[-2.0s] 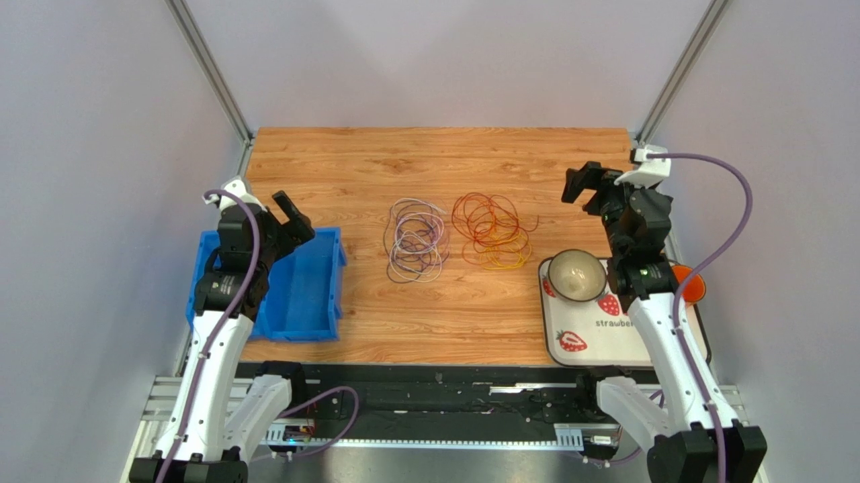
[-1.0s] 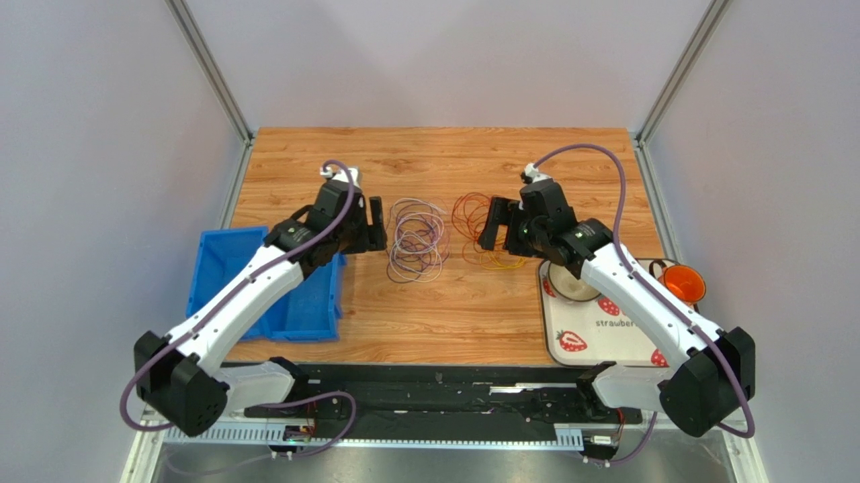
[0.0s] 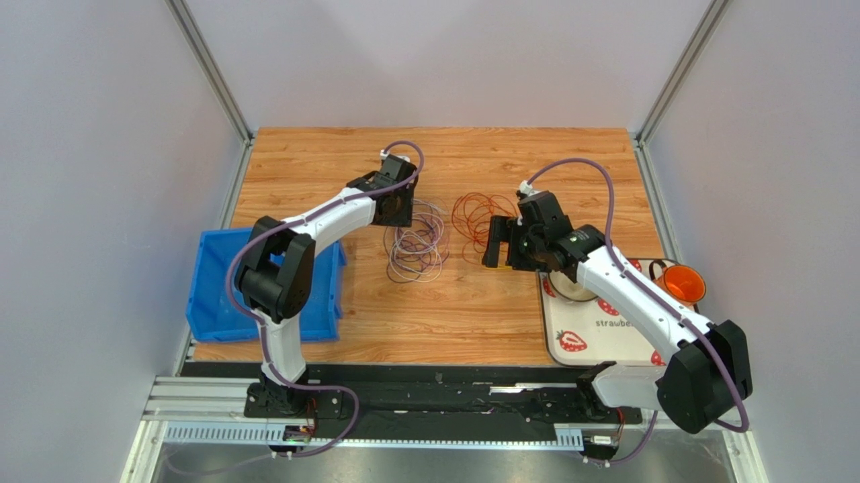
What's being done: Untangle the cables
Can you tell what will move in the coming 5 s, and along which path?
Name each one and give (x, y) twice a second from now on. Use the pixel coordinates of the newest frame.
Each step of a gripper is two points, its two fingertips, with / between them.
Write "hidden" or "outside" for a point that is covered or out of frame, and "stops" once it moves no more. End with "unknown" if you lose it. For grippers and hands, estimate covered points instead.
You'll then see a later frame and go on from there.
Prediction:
thin pink cable: (418, 236) (418, 233) (422, 226) (422, 238) (418, 269) (418, 270) (414, 261) (397, 220) (400, 229) (410, 249) (413, 250)
robot's left gripper: (390, 222)/(406, 223) (401, 221)/(401, 221) (383, 100)/(383, 100) (399, 260)/(406, 261) (406, 274)/(433, 279) (405, 294)/(429, 295) (421, 291)/(421, 291) (425, 210)/(425, 210) (391, 241)/(391, 241) (405, 246)/(405, 246) (414, 254)/(414, 254)
robot's right gripper: (485, 261)/(521, 264) (484, 263)/(521, 266) (486, 263)/(523, 266) (487, 262)/(524, 266) (491, 264)/(527, 270) (490, 271)/(526, 277) (489, 273)/(525, 279) (489, 270)/(525, 275) (485, 268)/(521, 274) (457, 261)/(483, 268) (426, 267)/(447, 274)

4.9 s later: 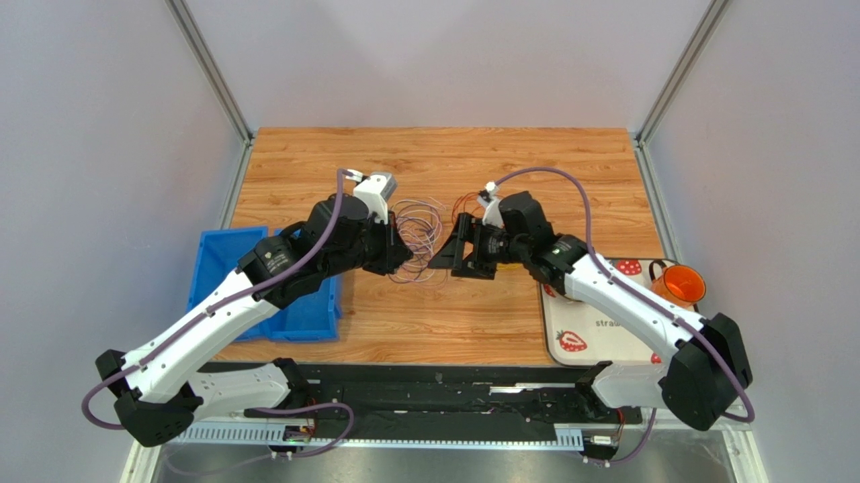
thin pink cable: (417, 252) (389, 230) (358, 236) (327, 247) (279, 251) (241, 262) (237, 266) (236, 274) (235, 283) stops
robot's left gripper: (413, 254)/(413, 254) (396, 222)/(396, 222) (357, 221)/(357, 221) (327, 219)/(327, 219) (262, 212)/(262, 212) (208, 225)/(208, 225) (202, 231)/(202, 231) (206, 236)/(216, 226) (208, 225)/(239, 198) (284, 219)/(319, 206) (373, 232)/(403, 232)
robot's right gripper: (429, 263)/(451, 271) (430, 278)/(448, 283) (424, 265)/(455, 271) (440, 238)/(466, 237) (444, 247)/(470, 246) (445, 254)/(472, 253) (444, 257)/(470, 257) (439, 261)/(466, 262) (437, 259)/(464, 260) (456, 259)/(488, 267) (490, 269)/(524, 281)

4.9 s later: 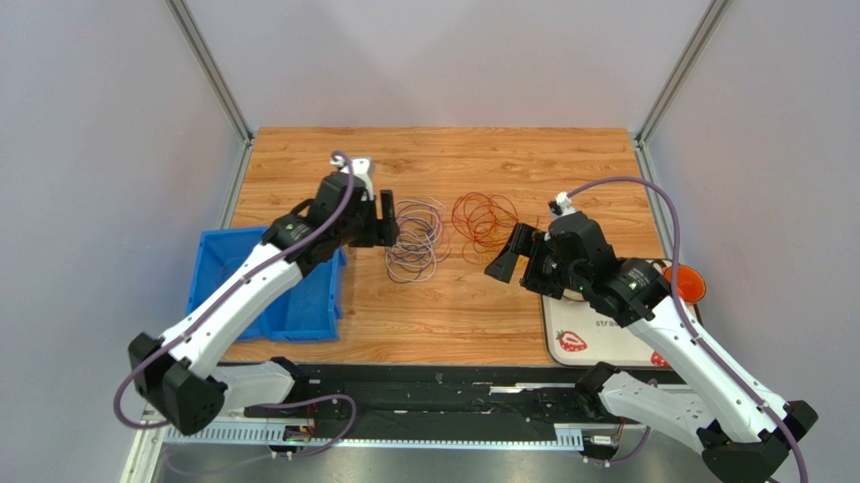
thin red cable: (426, 239) (426, 239) (426, 239) (426, 239) (426, 239) (426, 239) (426, 239) (426, 239) (428, 230) (438, 175) (418, 231)
robot's left gripper: (368, 231)/(399, 231) (397, 237)/(423, 239) (406, 234)/(425, 235) (408, 234)/(408, 234) (409, 178)/(425, 178) (428, 222)/(445, 224) (438, 205)/(452, 207) (435, 209)/(444, 211) (446, 204)/(446, 204) (433, 83)/(433, 83) (416, 205)/(416, 205)
robot's right gripper: (488, 269)/(523, 281) (484, 261)/(522, 267) (478, 261)/(515, 265) (477, 260)/(513, 264) (478, 253)/(515, 258) (483, 254)/(520, 259) (488, 254)/(524, 259) (490, 258)/(527, 263) (490, 259)/(526, 264) (490, 257)/(527, 262) (494, 251)/(531, 257)

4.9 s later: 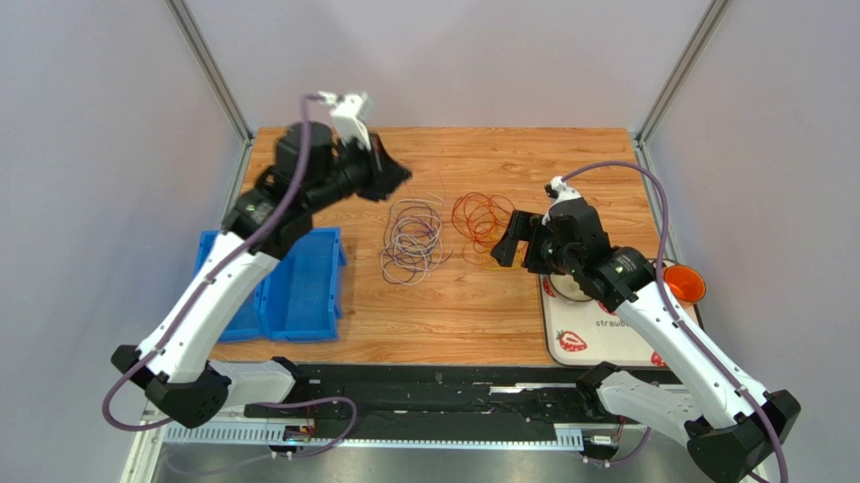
thin red cable: (418, 229) (419, 245) (421, 258) (421, 258) (421, 258) (421, 255) (434, 260) (445, 278) (449, 317) (455, 328) (451, 333)
robot's left gripper: (413, 175)/(413, 175) (395, 265)/(425, 267) (358, 240)/(386, 235) (363, 238)/(384, 235) (378, 234)/(379, 234) (379, 210)/(379, 210) (396, 160)/(396, 160) (421, 213)/(421, 213) (436, 264)/(436, 264) (438, 296)/(438, 296) (436, 289)/(440, 291)
robot's right gripper: (495, 251)/(531, 256) (492, 255)/(527, 262) (490, 260)/(525, 267) (485, 263)/(521, 269) (485, 263)/(520, 269) (485, 263)/(520, 269) (490, 260)/(524, 266) (505, 261)/(539, 269) (506, 265)/(542, 274) (501, 273)/(536, 281) (482, 297)/(513, 305)

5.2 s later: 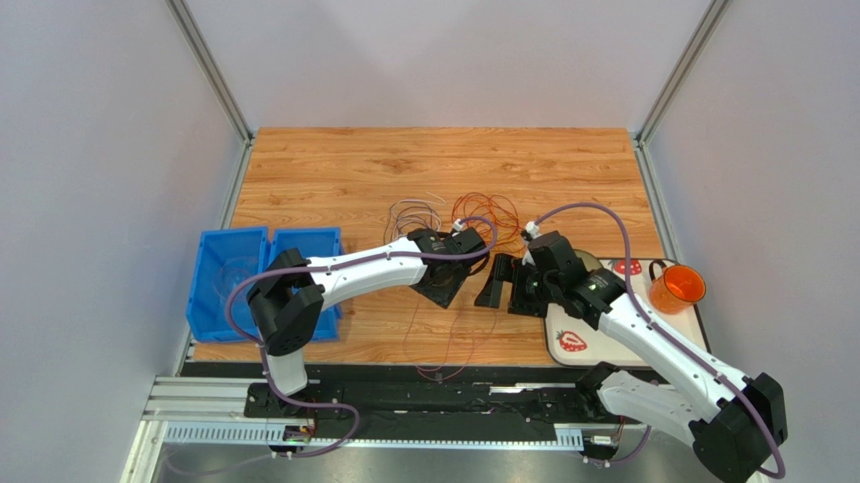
robot's left gripper: (422, 292)/(439, 302) (395, 267)/(418, 276) (356, 252)/(382, 257) (338, 257)/(365, 261) (326, 269)/(353, 274) (327, 270)/(353, 275) (331, 271)/(354, 275) (354, 273)/(374, 278) (381, 292)/(399, 294) (405, 298)/(425, 302) (428, 289)/(443, 292)
robot's right gripper: (476, 302)/(508, 309) (464, 331)/(497, 328) (449, 334)/(483, 322) (428, 332)/(455, 324) (433, 337)/(458, 334) (445, 336)/(452, 335) (449, 330)/(449, 330) (433, 274)/(433, 274) (440, 277)/(441, 276) (455, 273)/(455, 273) (465, 271)/(465, 271)

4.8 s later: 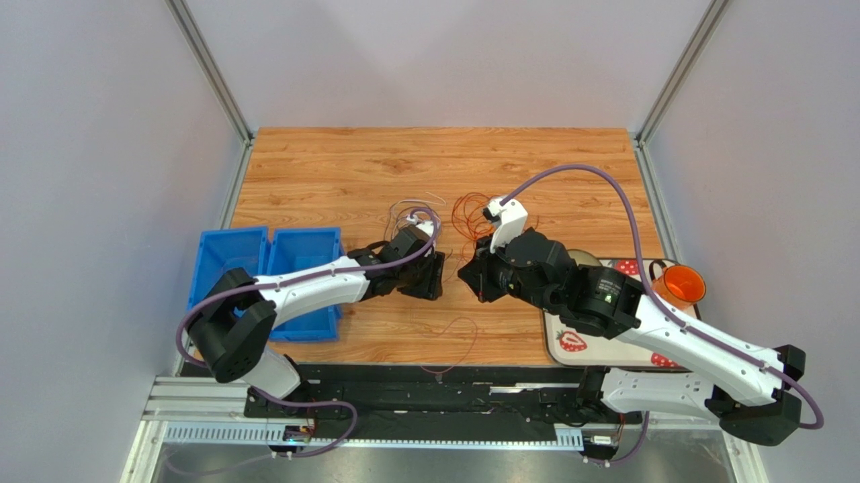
thin red cable: (443, 331) (432, 300) (402, 257) (303, 239) (255, 237) (238, 232) (221, 243) (220, 244) (226, 253) (231, 263) (232, 278)
robot's left gripper: (424, 288)/(441, 293) (434, 291)/(434, 291) (408, 227)/(408, 227) (264, 181)/(264, 181) (186, 182)/(186, 182) (153, 165)/(153, 165) (130, 179)/(130, 179) (130, 180)/(130, 180) (154, 218)/(154, 218) (185, 240)/(185, 240) (199, 262)/(210, 248)
robot's right gripper: (461, 271)/(461, 270) (470, 271)/(470, 271) (461, 279)/(490, 267) (457, 281)/(486, 269) (454, 290)/(482, 279) (451, 293)/(478, 282) (447, 297)/(473, 286) (440, 299)/(465, 288) (437, 304)/(462, 293) (427, 305)/(451, 294) (424, 306)/(449, 296)

